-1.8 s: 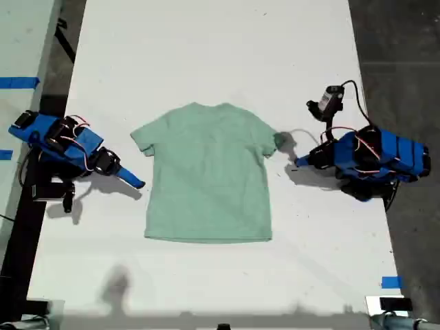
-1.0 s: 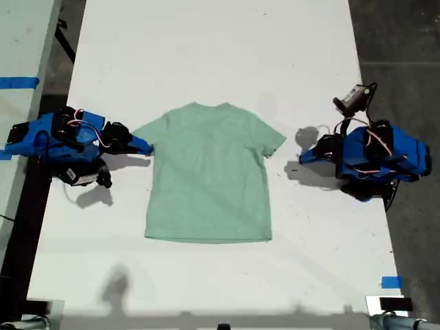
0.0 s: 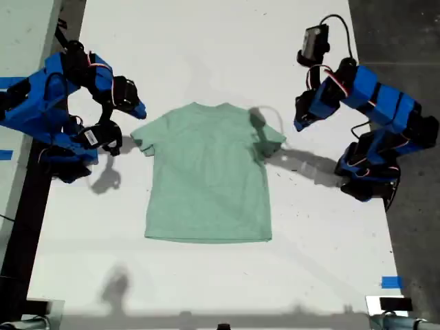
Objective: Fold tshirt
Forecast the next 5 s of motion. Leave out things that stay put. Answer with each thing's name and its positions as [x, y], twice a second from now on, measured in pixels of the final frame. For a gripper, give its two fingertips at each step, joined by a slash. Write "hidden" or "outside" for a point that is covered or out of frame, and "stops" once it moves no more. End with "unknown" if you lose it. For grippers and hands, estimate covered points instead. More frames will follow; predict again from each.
green t-shirt: [208, 171] [208, 171] [208, 171] [208, 171] [211, 170] [217, 168] stops
robot's left gripper: [142, 117]/[142, 117] [141, 104]/[141, 104] [141, 105]/[141, 105] [141, 105]/[141, 105] [141, 105]/[141, 105] [140, 107]/[140, 107] [140, 110]/[140, 110] [141, 110]/[141, 110] [142, 112]/[143, 112] [142, 113]/[146, 113] [144, 120]/[165, 119]
robot's right gripper: [300, 126]/[299, 127] [292, 114]/[292, 114] [291, 114]/[280, 116] [291, 127]/[276, 132] [287, 141]/[272, 146] [282, 138]/[280, 138] [294, 129]/[293, 129] [256, 125]/[255, 125] [237, 145]/[223, 152] [251, 119]/[238, 123] [260, 131]/[248, 136]

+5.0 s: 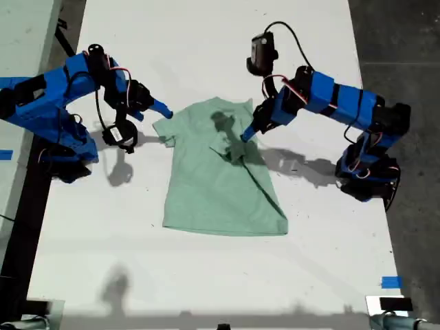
green t-shirt: [219, 170] [219, 170] [219, 170] [207, 166] [207, 167] [210, 168] stops
robot's left gripper: [144, 120]/[165, 119] [151, 126]/[170, 124] [156, 130]/[166, 131] [146, 129]/[147, 129] [166, 114]/[166, 114] [203, 126]/[204, 126] [198, 114]/[218, 114] [161, 150]/[168, 151] [158, 167]/[174, 168] stops
robot's right gripper: [260, 131]/[248, 136] [268, 134]/[256, 140] [276, 136]/[263, 141] [278, 137]/[265, 142] [278, 137]/[265, 142] [281, 140]/[269, 145] [283, 142]/[271, 147] [282, 158]/[271, 165] [278, 181]/[266, 190] [272, 189]/[263, 196] [271, 190]/[270, 190]

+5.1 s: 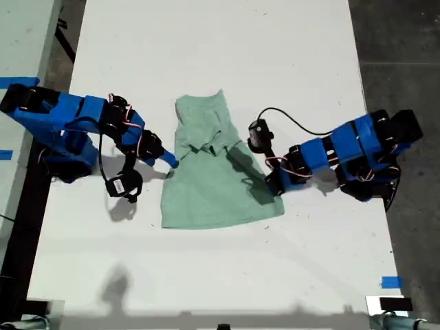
green t-shirt: [214, 168] [210, 167] [207, 166] [203, 166] [199, 166] [199, 166] [199, 166] [189, 173] [187, 176] stops
robot's left gripper: [156, 165]/[171, 166] [157, 165]/[172, 166] [158, 165]/[173, 166] [159, 166]/[175, 166] [152, 170]/[168, 171] [151, 178]/[166, 179] [153, 185]/[167, 186] [155, 195]/[156, 195] [143, 184]/[143, 184] [185, 194]/[185, 194] [174, 194]/[188, 198]
robot's right gripper: [273, 190]/[272, 190] [252, 190]/[251, 190] [232, 196]/[232, 196] [227, 197]/[227, 198] [231, 190]/[219, 199] [236, 188]/[223, 196] [236, 188]/[224, 196] [237, 189]/[225, 197] [238, 191]/[226, 199] [238, 193]/[226, 201] [240, 197]/[228, 206]

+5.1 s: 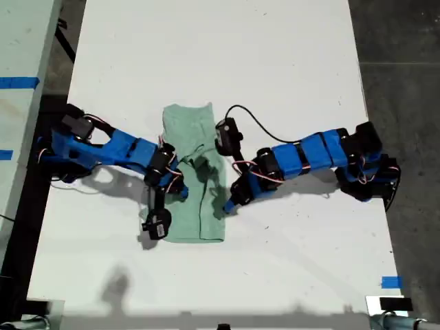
green t-shirt: [188, 177] [187, 177] [187, 177] [187, 177] [185, 177] [183, 177] [177, 176] [177, 184] [181, 181] [184, 183] [186, 185]
robot's left gripper: [167, 193]/[181, 196] [132, 194]/[143, 194] [131, 211]/[144, 210] [139, 220]/[151, 220] [137, 207]/[149, 208] [150, 225]/[152, 226] [128, 208]/[129, 208] [135, 229]/[135, 229] [158, 222]/[159, 223] [150, 229]/[151, 229] [179, 240]/[190, 242]
robot's right gripper: [241, 198]/[229, 207] [238, 199]/[226, 208] [237, 199]/[225, 208] [236, 200]/[225, 209] [236, 201]/[225, 210] [236, 201]/[224, 210] [235, 201]/[224, 210] [236, 202]/[224, 210] [238, 205]/[226, 214] stops

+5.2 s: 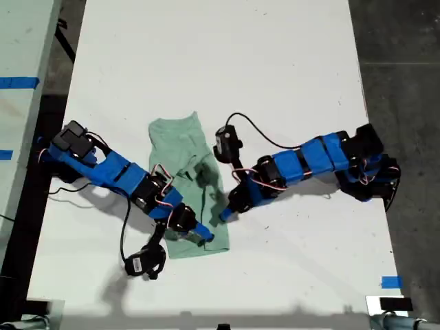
green t-shirt: [188, 186] [188, 186] [188, 186] [188, 186] [188, 186] [188, 187] [188, 188] [197, 199] [196, 185] [194, 174] [192, 167]
robot's left gripper: [191, 237]/[208, 241] [168, 223]/[185, 225] [155, 218]/[163, 218] [155, 226]/[171, 226] [164, 243]/[181, 245] [170, 251]/[182, 255] [177, 254]/[178, 254] [184, 260]/[184, 260] [178, 236]/[178, 236] [185, 187]/[186, 187] [154, 124]/[165, 116]
robot's right gripper: [236, 206]/[225, 215] [238, 206]/[227, 214] [244, 204]/[233, 212] [240, 206]/[226, 215] [229, 217]/[215, 227] [225, 229]/[213, 239] [221, 236]/[221, 236] [236, 239]/[235, 239] [222, 206]/[222, 207] [214, 166]/[213, 167] [237, 105]/[220, 107]

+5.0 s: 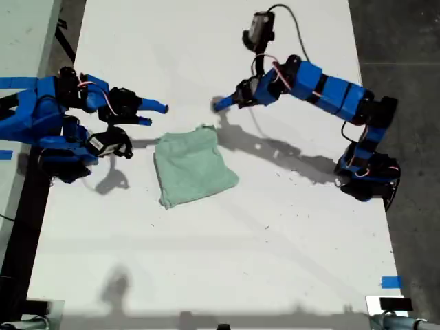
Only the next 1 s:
robot's left gripper: [154, 124]/[165, 116] [152, 137]/[155, 133] [156, 152]/[156, 152]
robot's right gripper: [237, 105]/[220, 107] [288, 115]/[279, 115] [293, 158]/[293, 158]

